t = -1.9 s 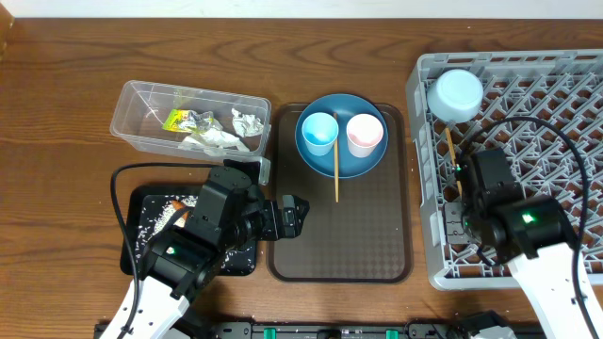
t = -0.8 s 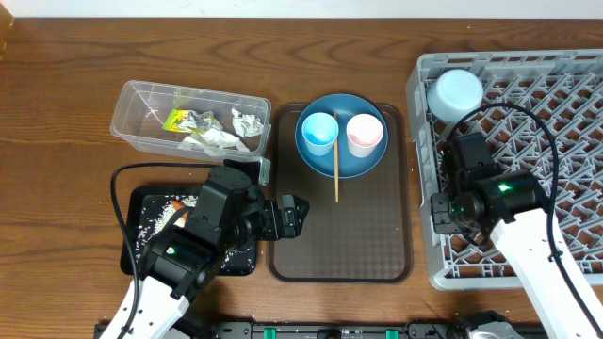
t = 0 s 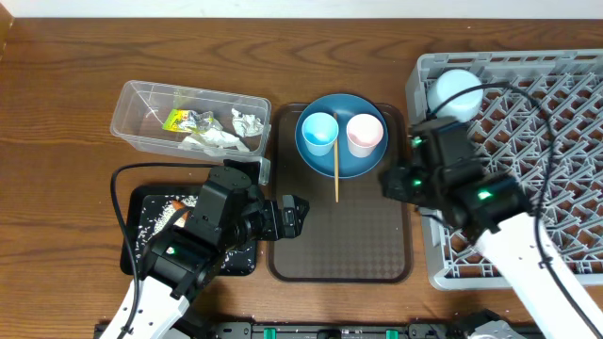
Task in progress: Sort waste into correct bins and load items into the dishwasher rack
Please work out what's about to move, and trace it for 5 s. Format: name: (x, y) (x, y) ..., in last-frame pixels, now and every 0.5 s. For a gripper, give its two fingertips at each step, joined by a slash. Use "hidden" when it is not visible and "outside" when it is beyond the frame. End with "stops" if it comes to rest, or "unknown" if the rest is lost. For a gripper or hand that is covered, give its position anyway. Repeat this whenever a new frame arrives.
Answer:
wooden chopstick: (336, 158) (336, 158) (336, 158) (336, 158) (336, 158) (337, 148) (356, 142) (407, 160) (442, 174) (452, 172) (447, 176)
robot's right gripper: (380, 175)/(394, 178) (346, 173)/(363, 176) (332, 176)/(348, 178) (330, 181)/(340, 183) (334, 182)/(337, 182) (339, 185)/(339, 185) (361, 181)/(361, 181) (423, 209)/(423, 209) (455, 215)/(455, 215) (462, 214)/(463, 214) (454, 213)/(454, 213)

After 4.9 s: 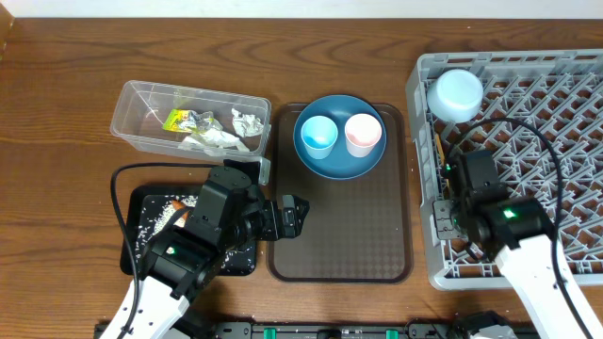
light blue cup: (318, 137) (318, 137) (318, 137) (318, 137) (318, 137) (318, 137) (318, 137) (318, 137) (318, 137) (314, 127) (330, 147)
robot's left gripper: (265, 205)/(307, 205) (265, 205)/(307, 205) (265, 205)/(307, 205) (265, 205)/(307, 205) (271, 179)/(313, 179) (287, 142)/(332, 133) (295, 134)/(329, 130) (291, 135)/(315, 132) (298, 138)/(304, 137) (296, 129)/(297, 128) (316, 143)/(317, 143)
robot's right gripper: (455, 213)/(456, 213) (443, 215)/(465, 212) (439, 195)/(469, 194) (406, 194)/(455, 197) stops

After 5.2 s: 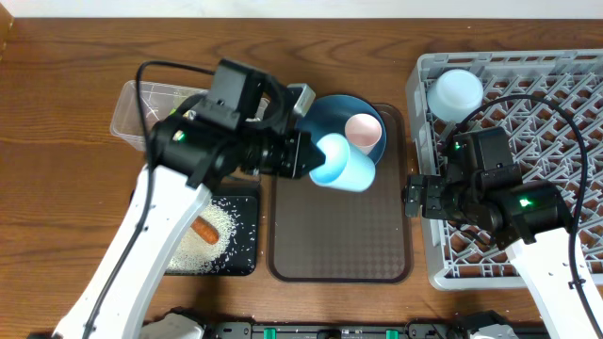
light blue cup: (342, 164) (337, 205) (335, 214) (334, 218) (335, 215) (342, 212) (342, 209) (345, 200) (350, 190) (375, 170) (456, 174)
robot's left gripper: (322, 161)/(323, 162) (316, 197)/(317, 197) (315, 203)/(316, 204) (317, 209)/(318, 209) (313, 203)/(314, 203) (323, 200)/(324, 201) (325, 199)/(326, 199) (320, 201)/(323, 202) (308, 211)/(316, 214) (300, 203)/(309, 207) (294, 199)/(307, 205)
robot's right gripper: (404, 194)/(453, 198) (400, 197)/(449, 202) (370, 234)/(393, 220) (356, 260)/(363, 232) (355, 262)/(354, 222) (351, 252)/(347, 209) (350, 241)/(347, 210) (351, 228)/(350, 199) (358, 217)/(358, 189) (381, 190)/(393, 172) (462, 196)/(490, 203)

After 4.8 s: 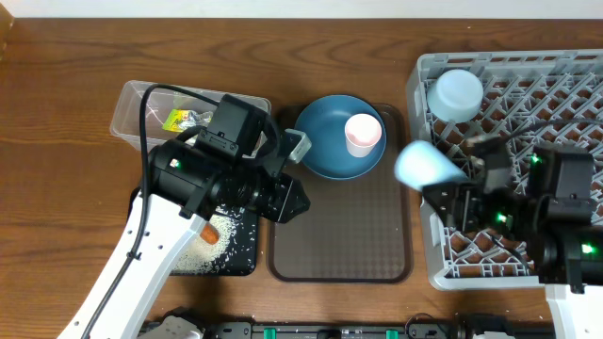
light blue cup: (430, 170) (497, 179) (511, 165) hidden hidden hidden (484, 175) stops
robot's left gripper: (296, 201)/(307, 206) (293, 198)/(308, 204) (293, 198)/(308, 204) (293, 198)/(308, 204) (293, 198)/(308, 204) (293, 198)/(308, 204) (293, 198)/(308, 204) (293, 197)/(308, 204) (295, 183)/(311, 189) (333, 140)/(348, 142) (333, 141)/(348, 141)
robot's right gripper: (429, 191)/(453, 189) (484, 190)/(515, 199) (485, 179)/(515, 187) (483, 173)/(513, 181) (478, 175)/(507, 182) (474, 177)/(503, 184) (471, 176)/(506, 185) (467, 175)/(510, 186) (462, 146)/(514, 157) stops

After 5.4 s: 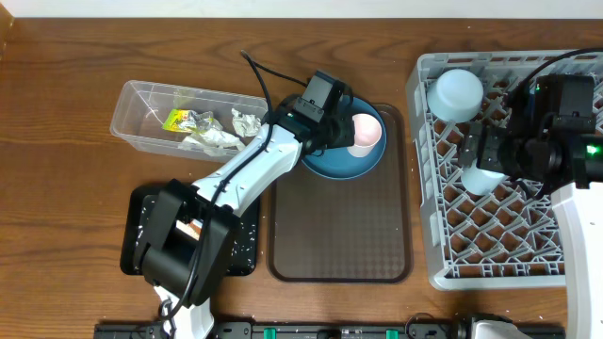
pink cup: (363, 135) (363, 136) (363, 137) (359, 135) (366, 151) (352, 155) (333, 155) (333, 161) (345, 172) (355, 180) (353, 182)
robot's left gripper: (338, 131)/(353, 129) (343, 136)/(355, 134) (343, 137)/(351, 136) (342, 135)/(343, 135) (342, 133)/(343, 133) (340, 180)/(341, 181) (310, 158)/(311, 158) (322, 161)/(323, 161) (337, 172)/(337, 172) (336, 177)/(337, 177) (336, 182)/(337, 182)
robot's right gripper: (459, 146)/(511, 157) (459, 146)/(511, 157) (459, 146)/(511, 157) (459, 146)/(511, 157) (459, 146)/(511, 157) (459, 145)/(511, 156) (417, 165)/(449, 166) (387, 212)/(394, 176) (371, 219)/(368, 183) (370, 215)/(366, 180) (370, 211)/(367, 181)

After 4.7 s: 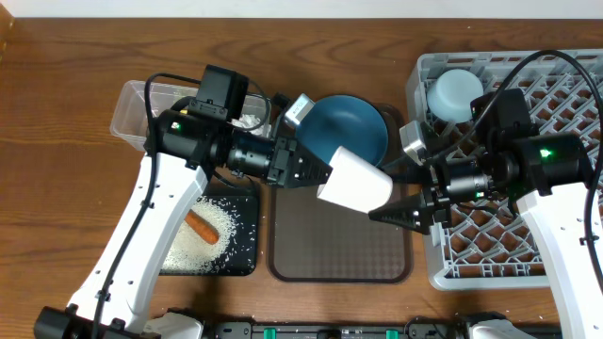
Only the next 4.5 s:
pink cup: (354, 181) (352, 183) (349, 184) (348, 184) (352, 186) (355, 187) (349, 185) (368, 176) (427, 180) (480, 187)
robot's left gripper: (336, 178)/(336, 178) (338, 186)/(339, 187) (335, 190)/(338, 191) (335, 191)/(337, 191) (336, 192)/(339, 193) (336, 192)/(338, 192) (331, 190)/(338, 192) (304, 171)/(311, 171) (269, 176)/(286, 177) (245, 173)/(286, 177)
robot's right gripper: (369, 214)/(366, 180) (369, 208)/(367, 178) (368, 202)/(367, 174) (366, 203)/(366, 175) (366, 204)/(366, 172) (364, 203)/(364, 173) (359, 204)/(361, 175) (374, 188)/(384, 166) (433, 179)/(461, 178) (472, 198)/(507, 201)

